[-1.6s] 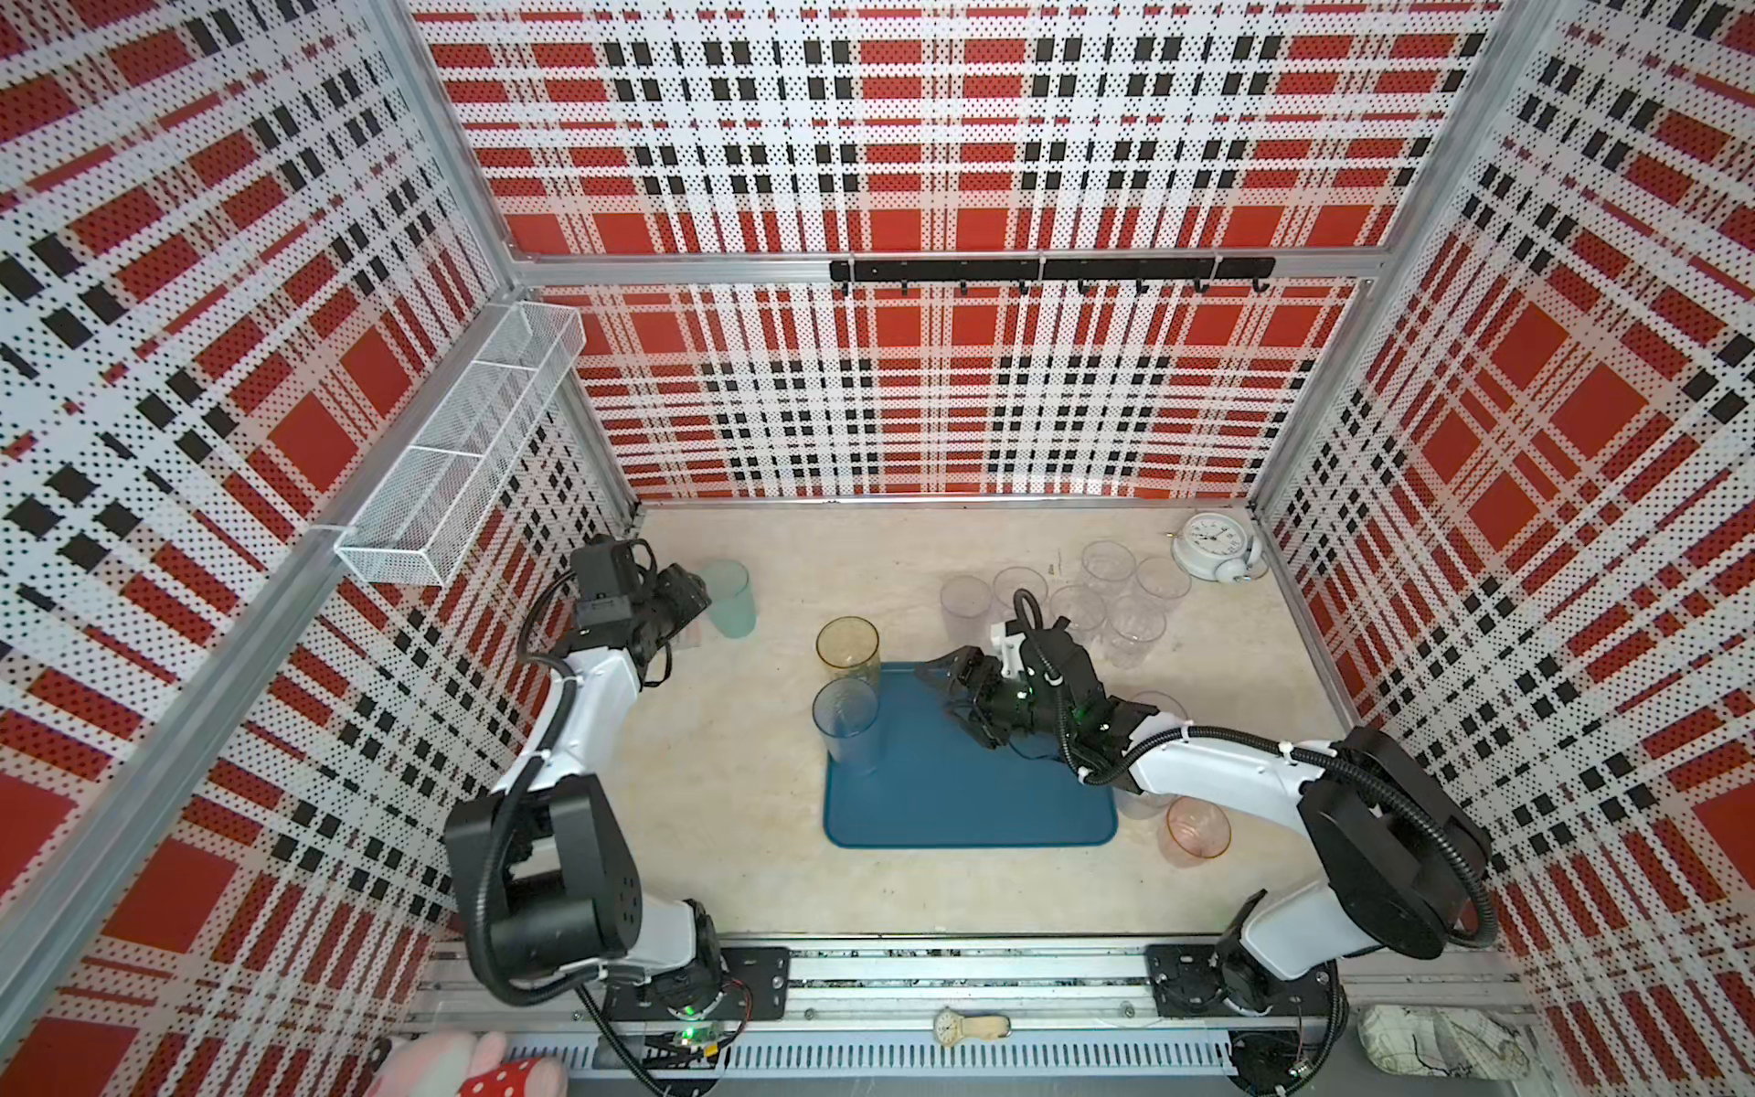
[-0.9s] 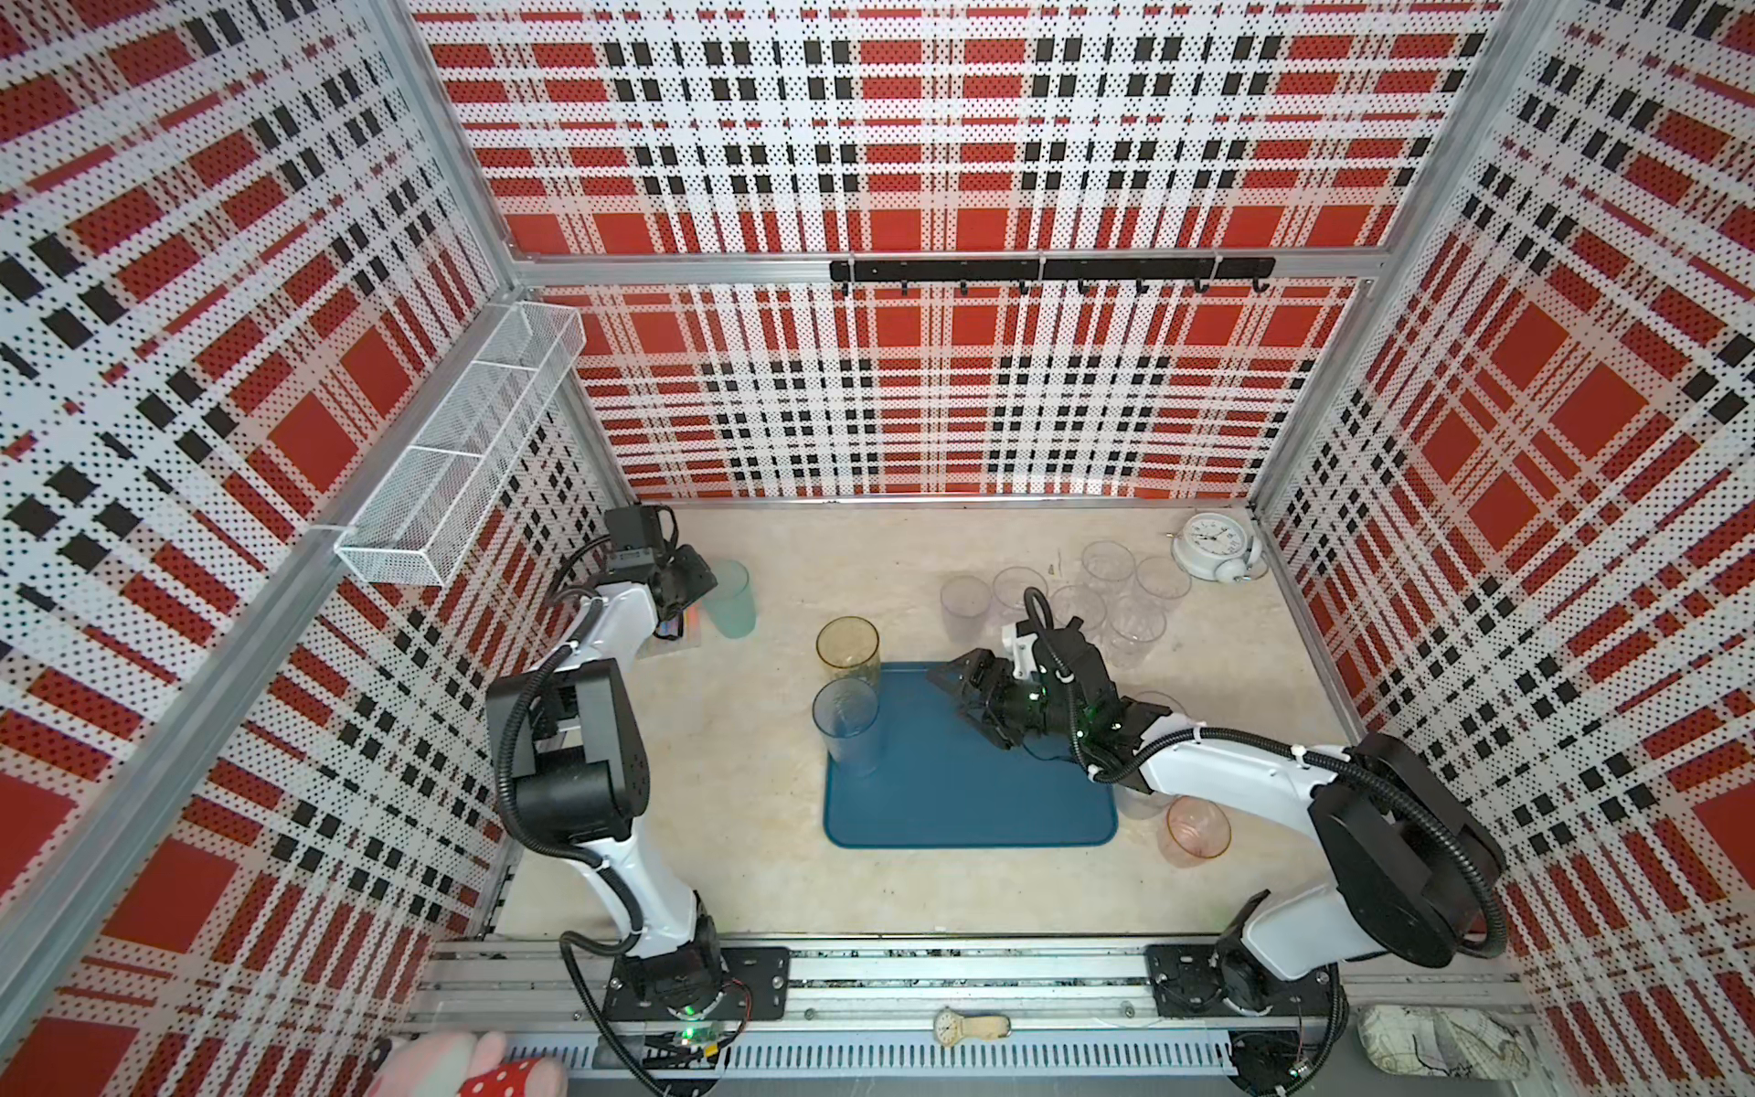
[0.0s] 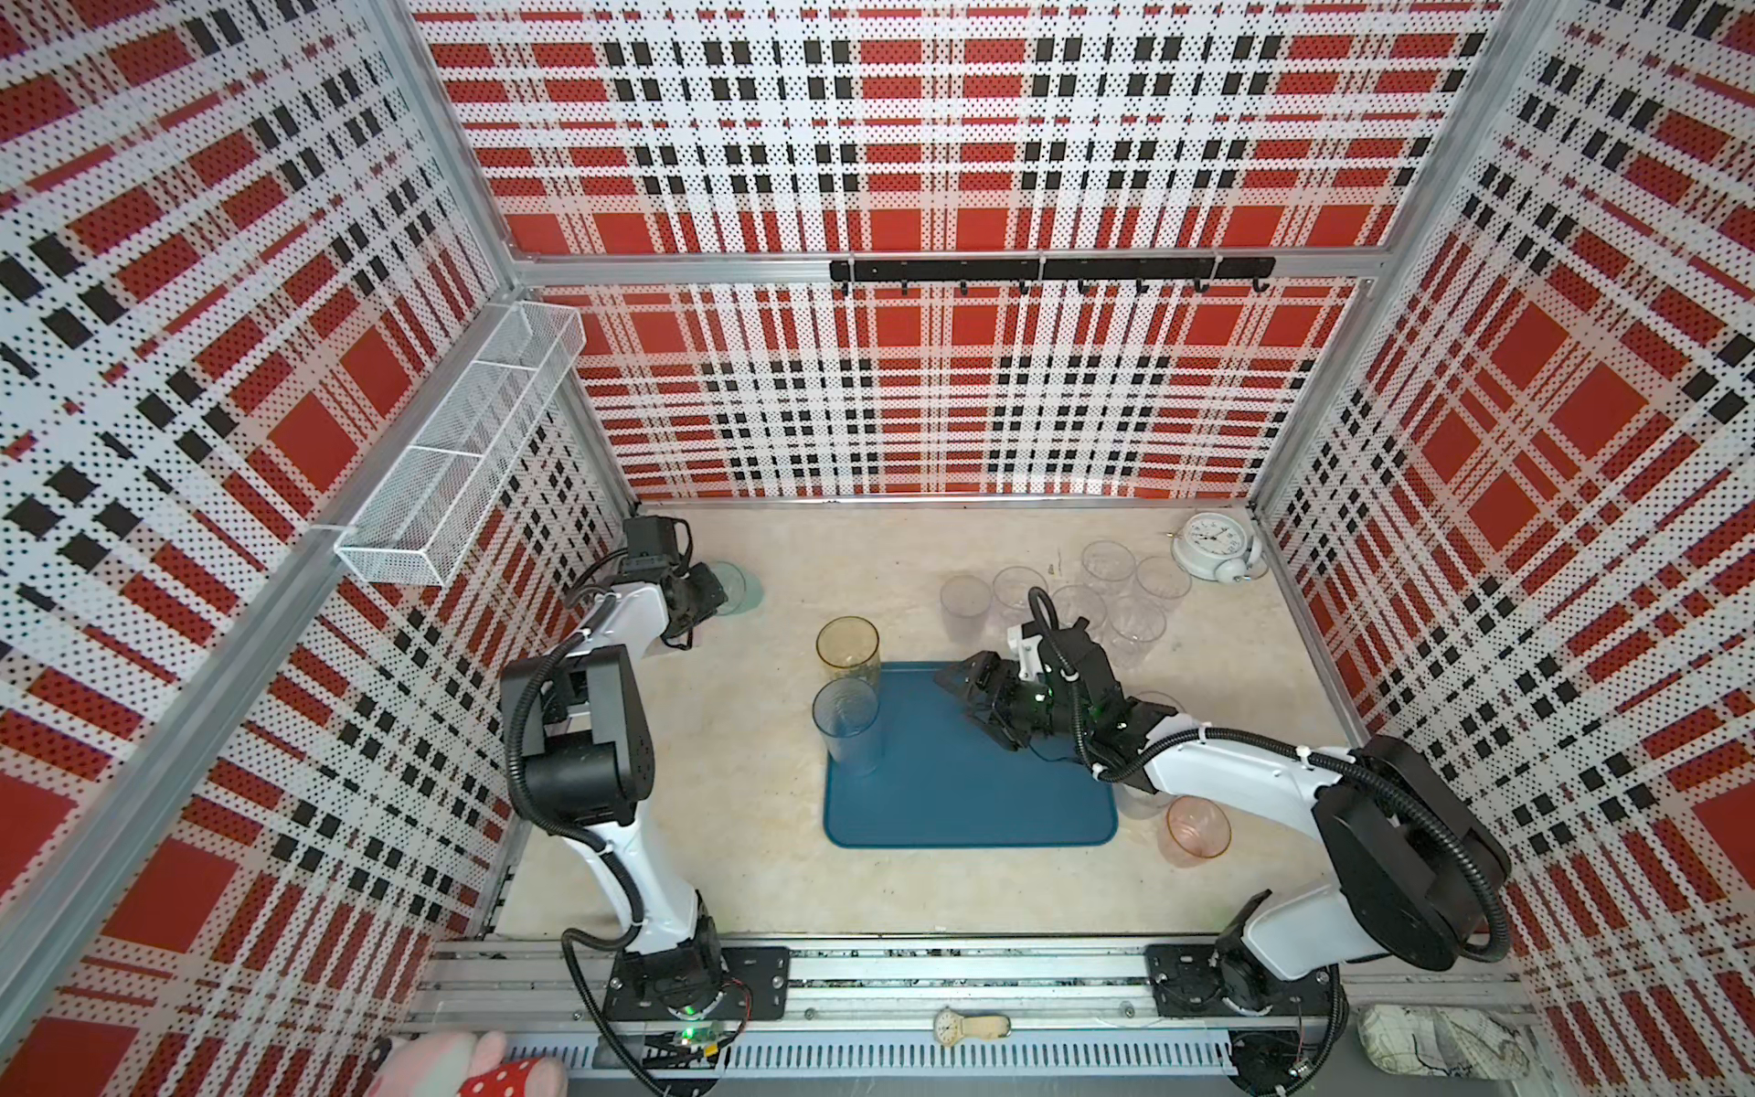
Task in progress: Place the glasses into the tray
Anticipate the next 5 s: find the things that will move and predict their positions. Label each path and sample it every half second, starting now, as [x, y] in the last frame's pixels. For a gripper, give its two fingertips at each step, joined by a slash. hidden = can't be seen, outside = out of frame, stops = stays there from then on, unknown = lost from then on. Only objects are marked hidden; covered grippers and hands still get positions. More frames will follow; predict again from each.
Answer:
teal glass: [729, 590] [870, 616] [1011, 643] [1019, 715] [1016, 734] [1009, 732] [1004, 730] [1004, 730] [988, 735] [958, 754] [919, 782]
robot's left gripper: [707, 603]/[709, 601] [747, 465]/[751, 463] [980, 620]/[984, 620] [1000, 716]/[1003, 718] [992, 726]/[996, 728] [993, 725]/[997, 727] [996, 713]/[1015, 722] [987, 680]/[1010, 688] [931, 622]/[956, 624] [881, 577]/[906, 575] [860, 571]/[886, 568]
robot's right gripper: [937, 679]/[963, 711] [976, 639]/[1007, 670] [1085, 591]/[1119, 625] [1044, 654]/[1084, 682] [1044, 686]/[1077, 701] [1028, 712]/[1060, 726] [1034, 732]/[1054, 740] [1020, 725]/[1040, 730] [1001, 728]/[1016, 729] [979, 748]/[992, 747] [939, 775]/[952, 774]

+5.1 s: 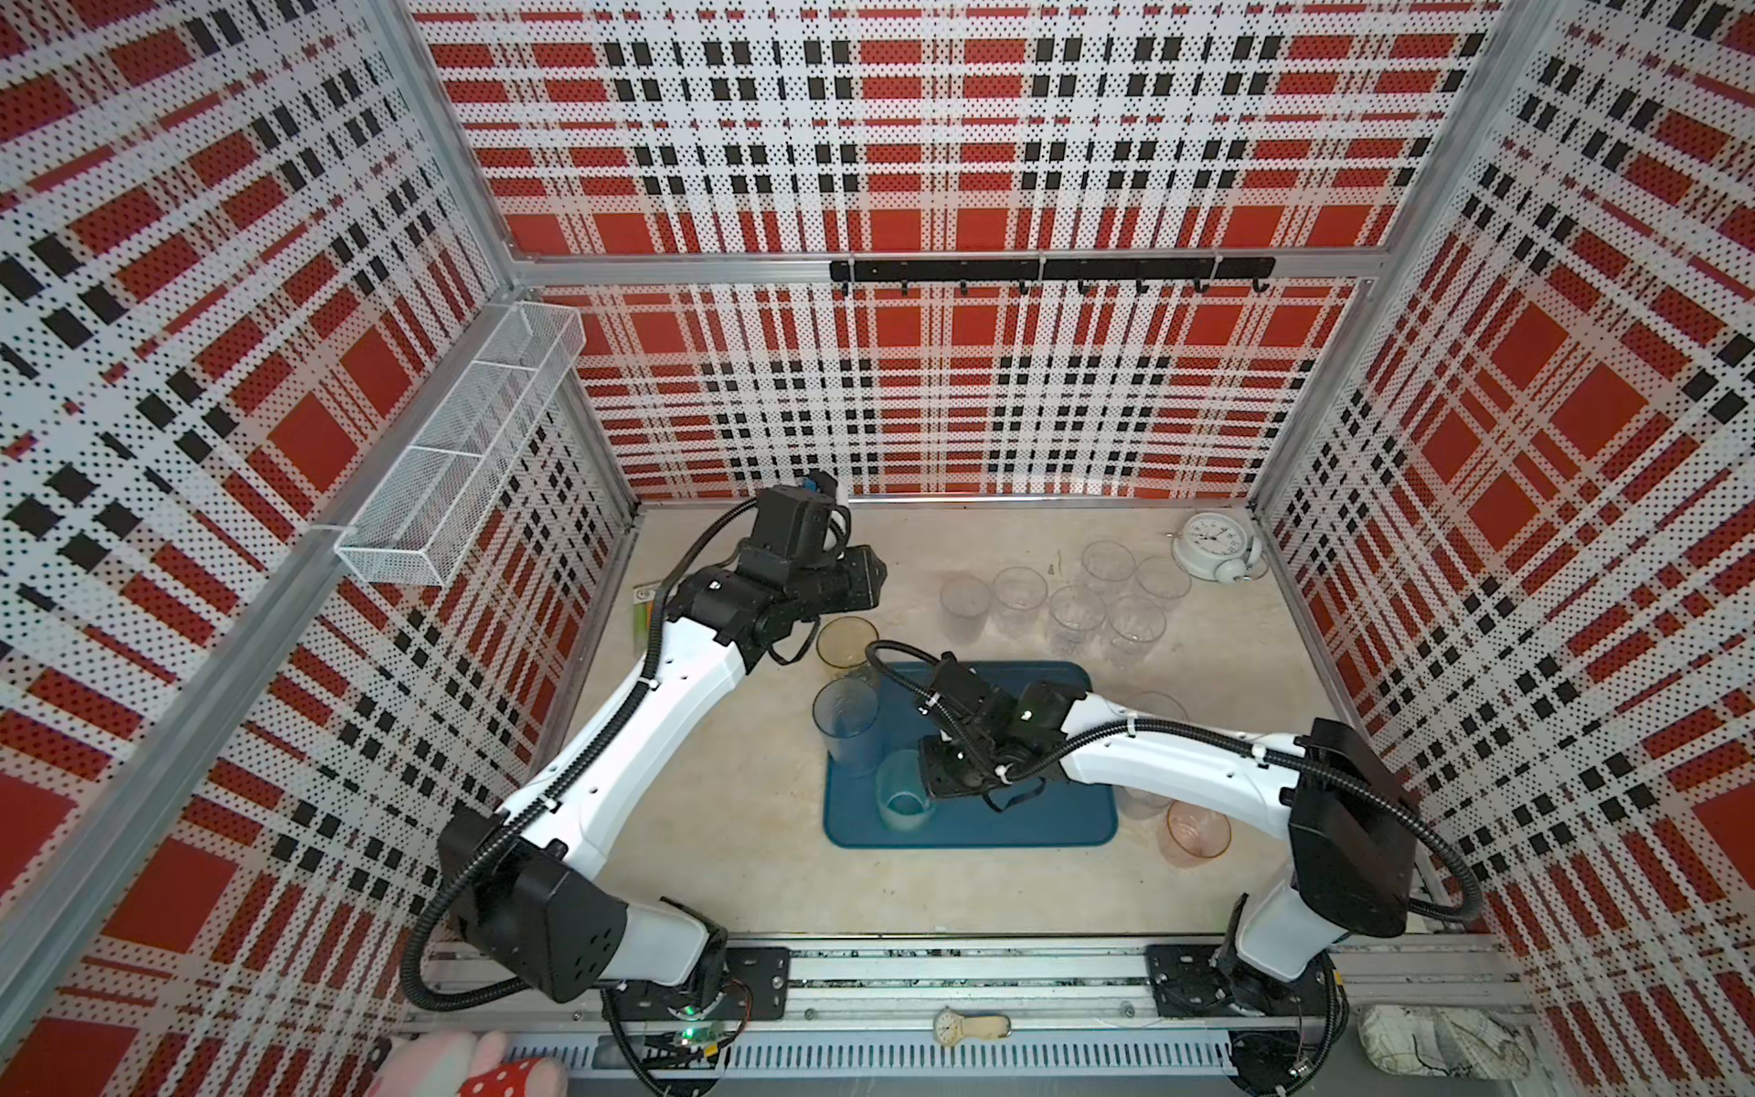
teal glass: [905, 790] [872, 796] [853, 800] stops
robot's left gripper: [859, 574]/[886, 571] [830, 559]/[857, 555] [829, 564]/[856, 559] [829, 562]/[857, 557] [860, 544]/[890, 543] [984, 572]/[1017, 580] [927, 542]/[993, 549] [851, 492]/[919, 484] [853, 512]/[920, 502] [917, 542]/[986, 540] [917, 546]/[985, 543]
robot's right gripper: [924, 783]/[936, 782] [876, 791]/[890, 789] [863, 791]/[881, 790] [864, 777]/[903, 775] [981, 652]/[1017, 664] [1039, 620]/[1080, 639] [1036, 622]/[1081, 639] [1078, 605]/[1122, 618] [1059, 591]/[1080, 595] [1030, 560]/[1052, 562] [1028, 574]/[1047, 574]

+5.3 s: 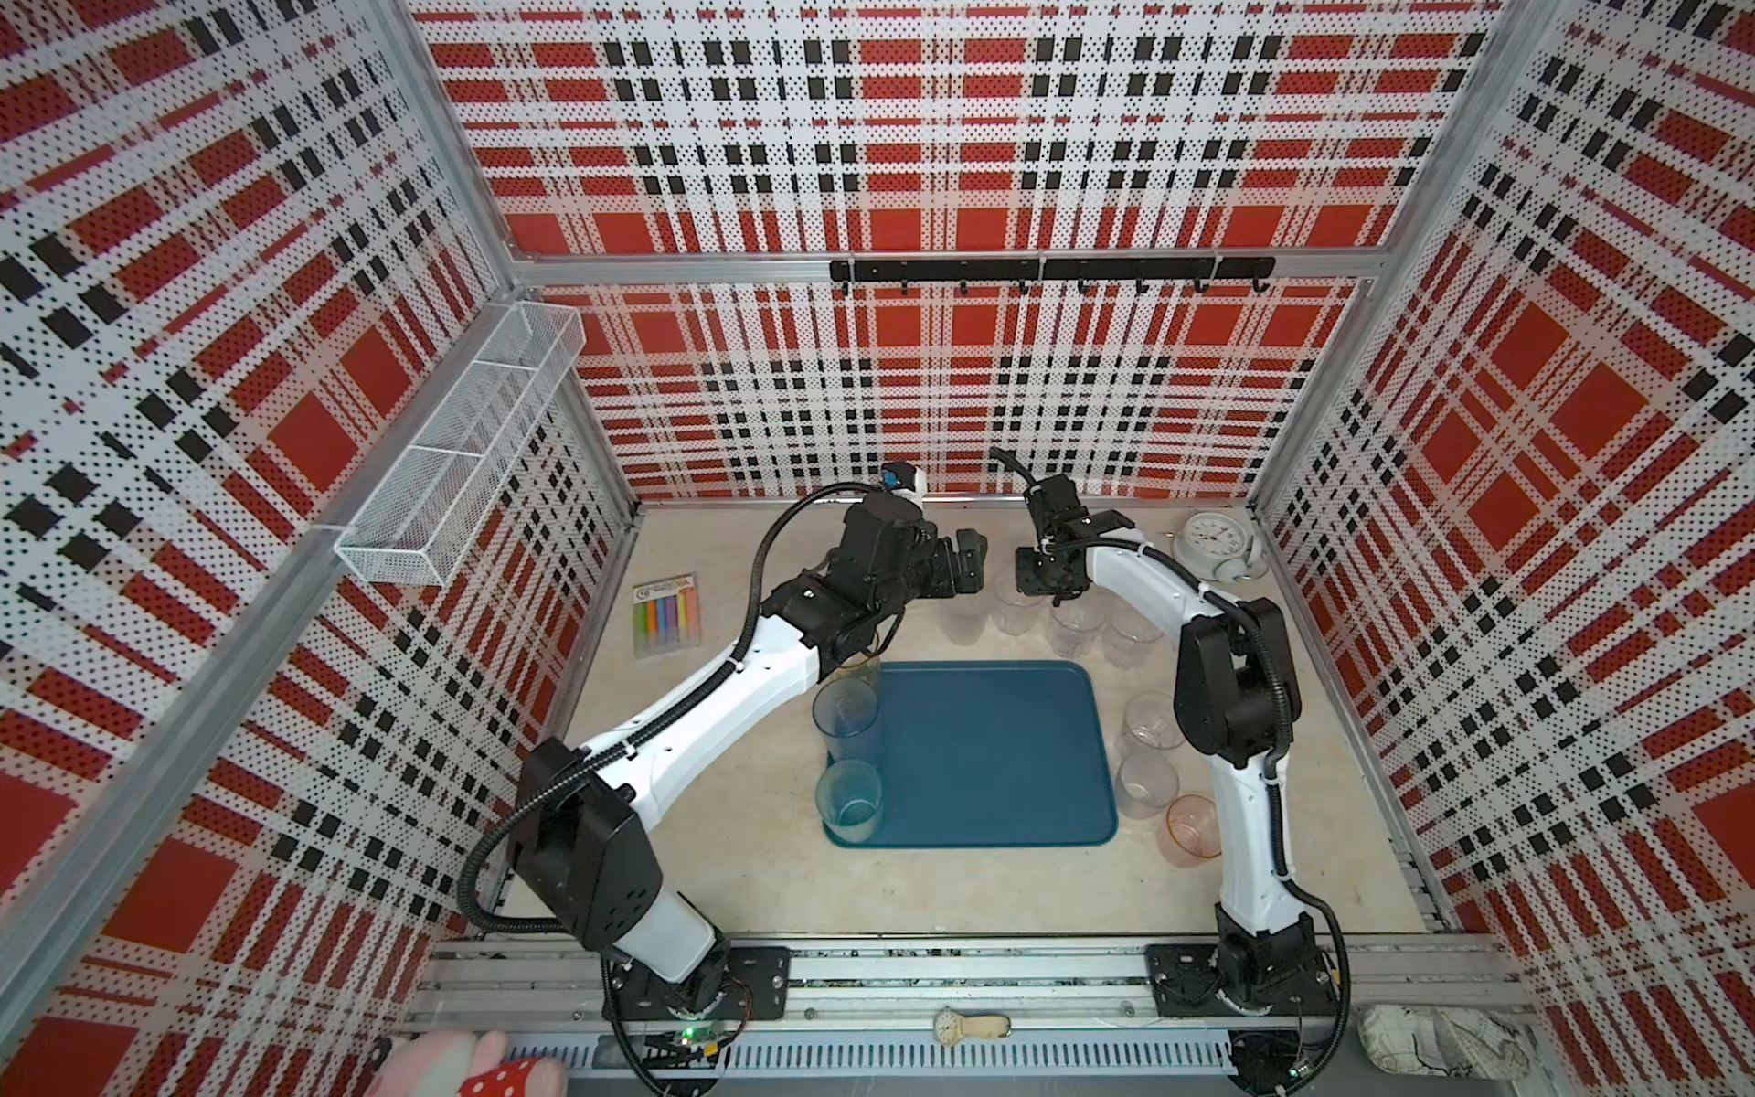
clear glass: [1017, 601] [1015, 598] [1015, 589] [1009, 587] [982, 661] [939, 682] [922, 678] [914, 675] [910, 675] [910, 675] hidden
robot's left gripper: [917, 547]/[985, 544] [918, 549]/[986, 545] [917, 552]/[984, 548] [839, 533]/[907, 518] [825, 534]/[893, 518] [829, 541]/[895, 524] [830, 546]/[896, 529] [830, 546]/[896, 529] [831, 544]/[897, 527] [883, 551]/[953, 545] [990, 622]/[1058, 635]
robot's right gripper: [1030, 582]/[1043, 582] [1037, 585]/[1043, 584] [1055, 563]/[1060, 563] [1040, 582]/[1045, 582] [1012, 653]/[1016, 652] [965, 675]/[969, 675] [951, 674]/[955, 674] [934, 665]/[943, 664] [926, 662]/[942, 662] [1002, 593]/[1031, 599] [1121, 613]/[1149, 625]

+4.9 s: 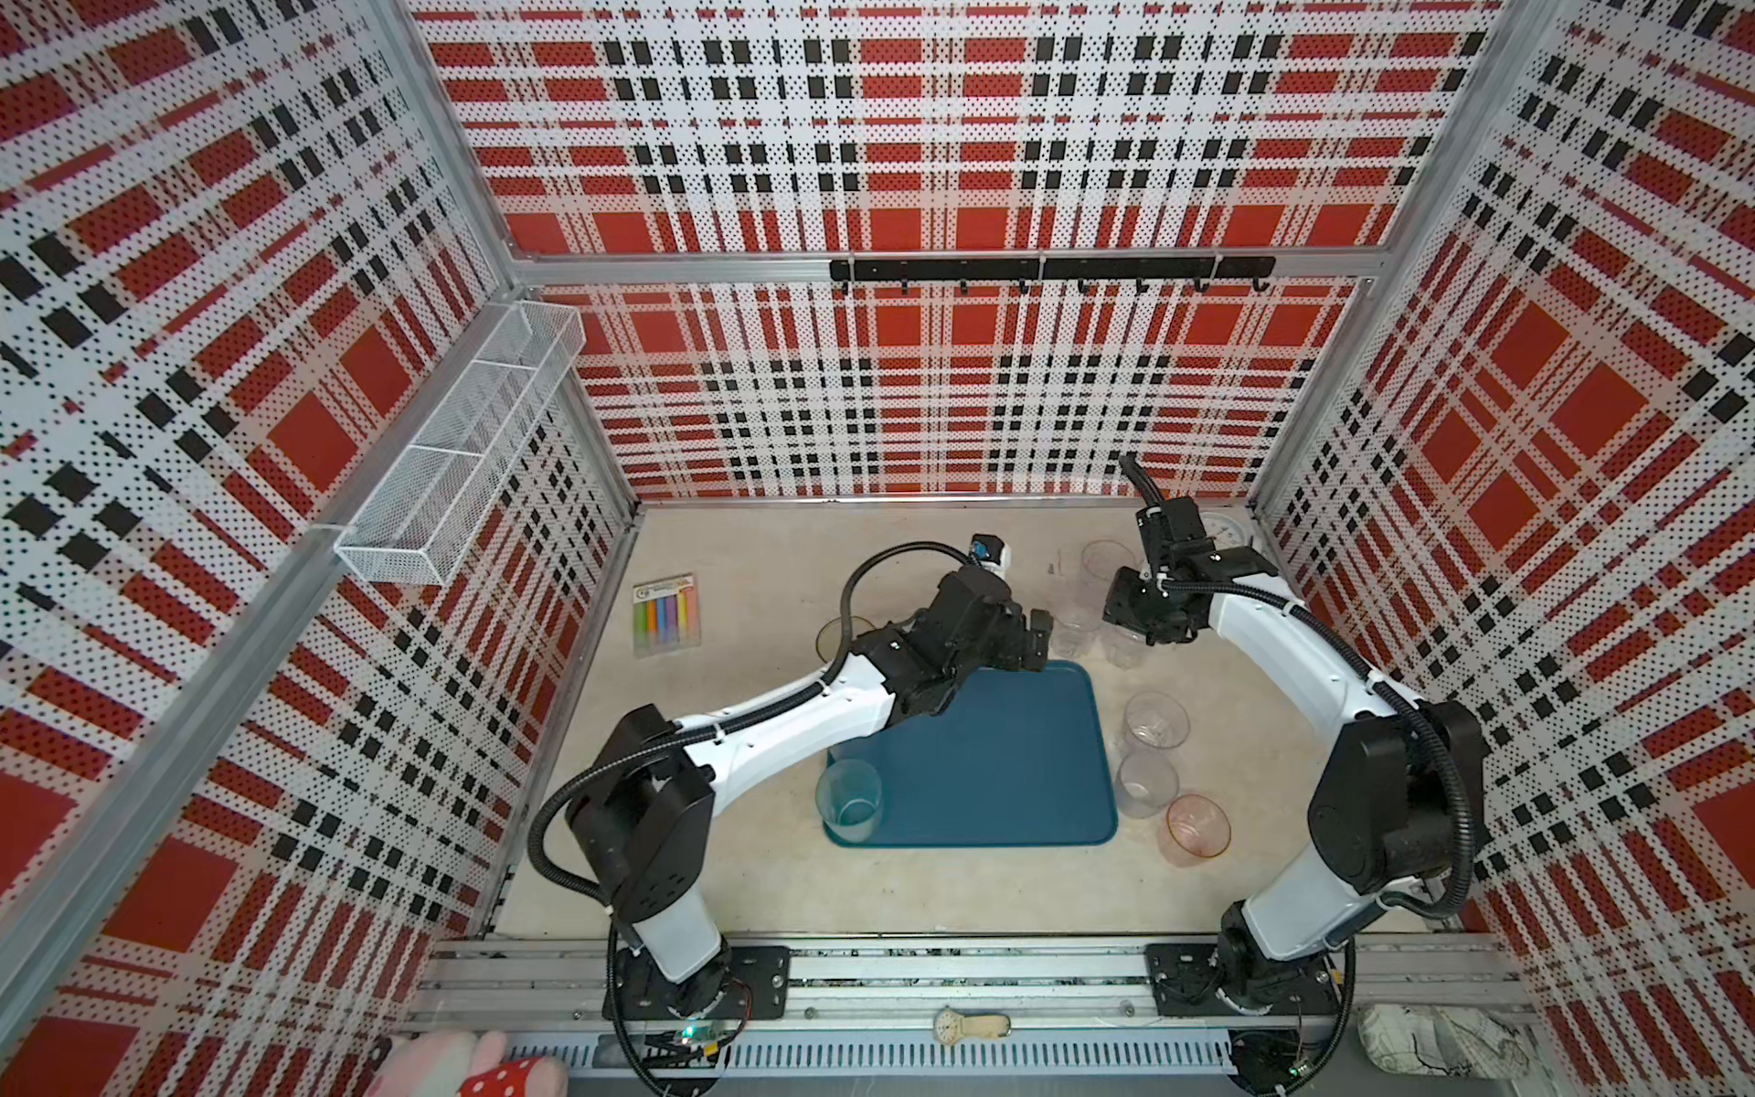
clear glass: [1130, 634] [1130, 634] [1130, 634] [1134, 632] [1120, 614] [1055, 626] [971, 710] [931, 730] [913, 730] stops
robot's left gripper: [982, 612]/[1050, 623] [1003, 653]/[1068, 672] [999, 658]/[1064, 678] [997, 656]/[1062, 676] [984, 626]/[1052, 642] [886, 544]/[960, 543] [803, 554]/[876, 541] stops
robot's right gripper: [1109, 610]/[1137, 621] [1161, 615]/[1190, 629] [1153, 631]/[1173, 640] [1164, 637]/[1169, 639] [1177, 615]/[1182, 617] [1068, 624]/[1073, 624] [989, 717]/[994, 717] [964, 721]/[968, 721] [941, 723]/[946, 723] [932, 721]/[943, 719] [926, 709]/[948, 706]

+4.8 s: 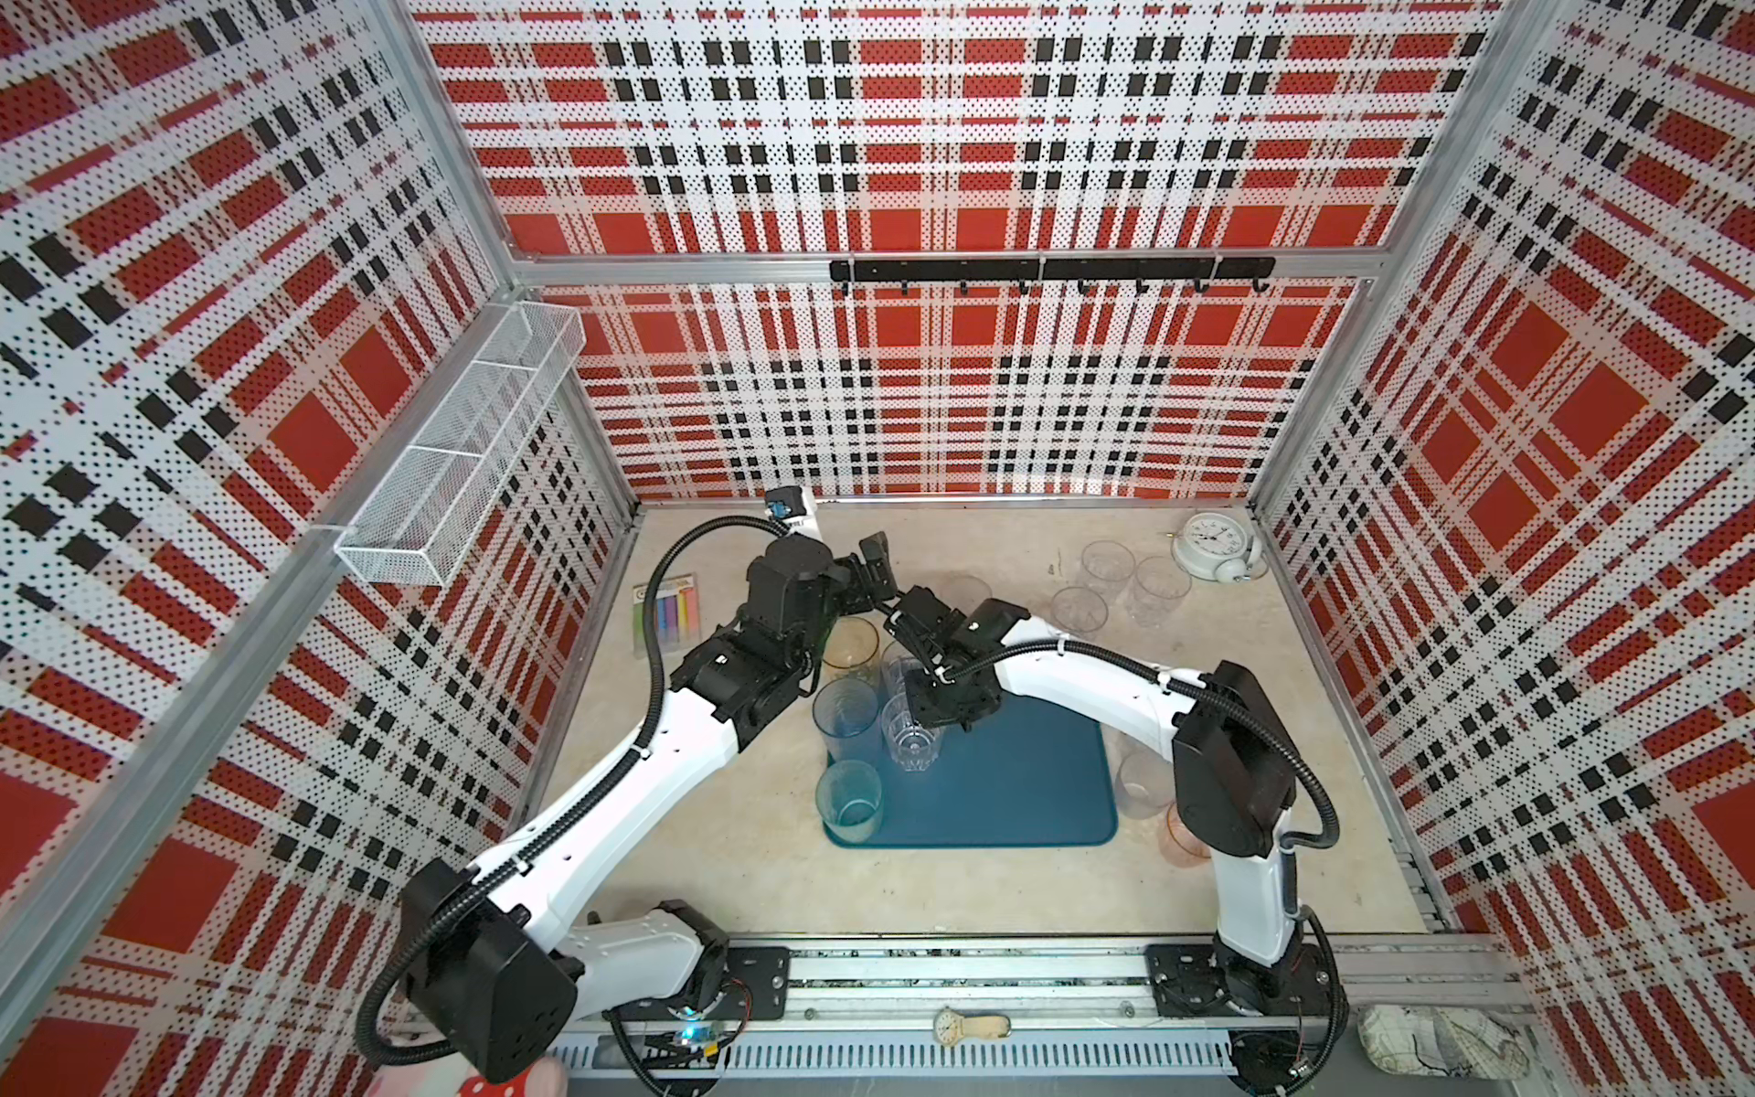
clear glass: [1072, 623] [1072, 623] [1072, 623] [1072, 623] [1072, 623] [1075, 623] [1083, 609] [1045, 724] [984, 771] [942, 795] [917, 800]
robot's left gripper: [812, 554]/[884, 539] [866, 550]/[938, 541] [979, 603]/[1050, 614] [978, 610]/[1048, 623] [988, 637]/[1055, 653] [997, 645]/[1063, 663] [952, 605]/[1021, 615] [869, 569]/[937, 561] [819, 568]/[886, 550] [803, 569]/[869, 549] [804, 571]/[869, 551]
robot's right gripper: [924, 716]/[942, 713] [991, 654]/[1020, 656] [1089, 595]/[1129, 606] [1084, 610]/[1119, 622] [1089, 622]/[1105, 627] [1102, 626]/[1108, 628] [1108, 620]/[1114, 621] [1070, 730]/[1077, 729] [1002, 795]/[1009, 794] [965, 797]/[971, 795] [937, 799]/[948, 796]

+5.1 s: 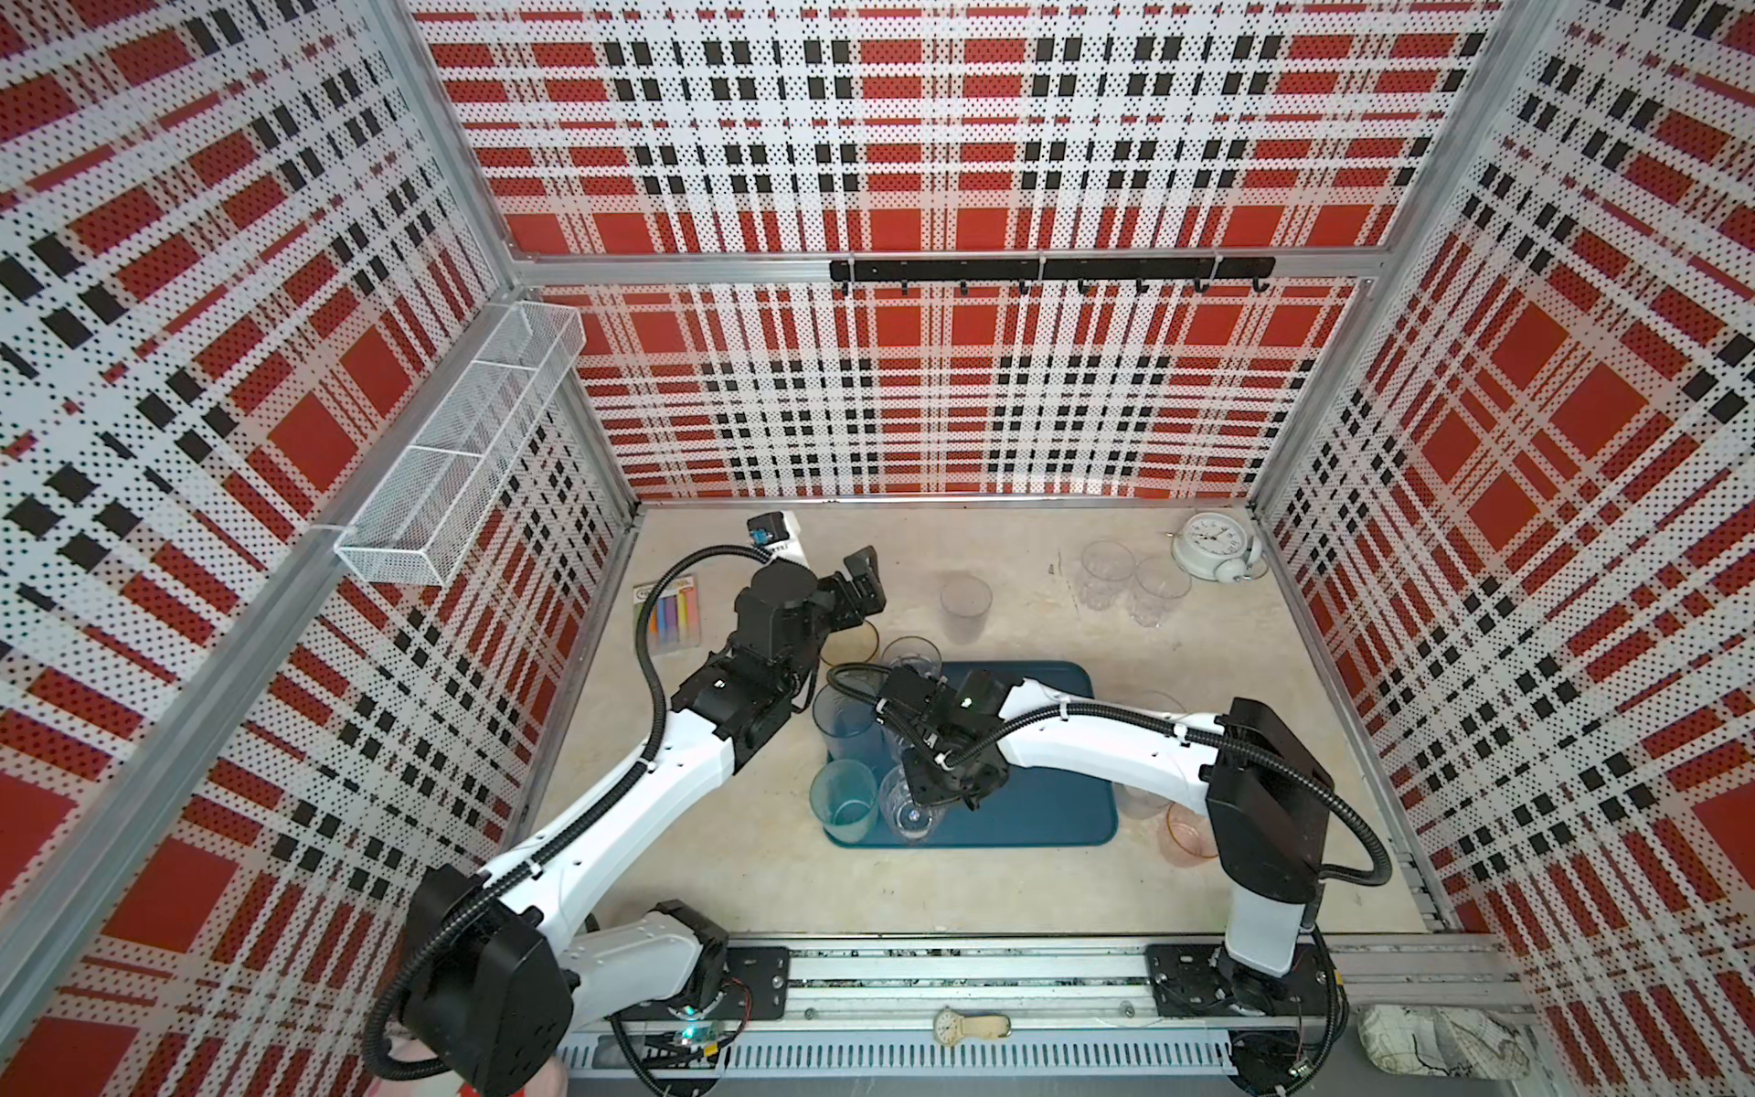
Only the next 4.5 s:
clear glass: [1154, 590] [1154, 590] [1154, 590] hidden [1154, 590] [1154, 590] [1154, 595] [1157, 600] [1155, 577] [1031, 633]
robot's left gripper: [806, 571]/[871, 552] [808, 572]/[873, 553] [898, 572]/[968, 568] [978, 601]/[1049, 613] [969, 625]/[1038, 643] [972, 628]/[1041, 648] [971, 628]/[1039, 648] [965, 620]/[1035, 639] [910, 592]/[982, 600] [823, 574]/[895, 564]
robot's right gripper: [931, 796]/[944, 793] [926, 779]/[951, 773] [1040, 668]/[1073, 670] [1140, 666]/[1174, 674] [1167, 623]/[1195, 640] [1169, 590]/[1195, 607] [1165, 606]/[1180, 616] [1181, 613]/[1185, 615] [1198, 589]/[1203, 591] [1051, 629]/[1056, 629]

